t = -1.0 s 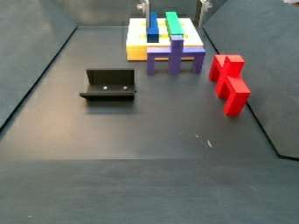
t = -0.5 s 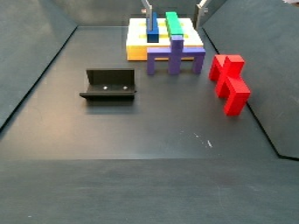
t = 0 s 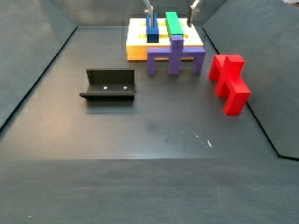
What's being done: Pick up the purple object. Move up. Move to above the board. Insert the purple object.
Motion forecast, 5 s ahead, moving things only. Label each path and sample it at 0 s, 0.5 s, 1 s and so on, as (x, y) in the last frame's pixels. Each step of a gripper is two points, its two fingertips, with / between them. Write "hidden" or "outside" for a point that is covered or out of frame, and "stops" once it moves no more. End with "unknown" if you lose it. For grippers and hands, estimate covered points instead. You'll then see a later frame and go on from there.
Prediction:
purple three-legged block: (176, 56) (176, 56) (176, 56) (176, 56) (176, 56) (176, 55) (177, 55) (176, 54) (175, 54) (176, 36) (180, 7)
gripper: (152, 25)/(187, 25) (154, 33)/(186, 32) (157, 41)/(187, 39) (158, 42)/(189, 40) (159, 44)/(189, 42) (160, 43)/(190, 41) (169, 42)/(183, 41) (170, 42)/(183, 41) (168, 41)/(181, 41) (169, 25)/(184, 25) outside

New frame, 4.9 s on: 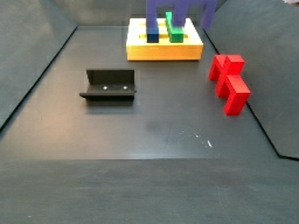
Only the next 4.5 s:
purple three-legged block: (180, 7) hidden hidden hidden hidden (162, 2) (164, 4) (164, 9) (164, 11) (163, 12)

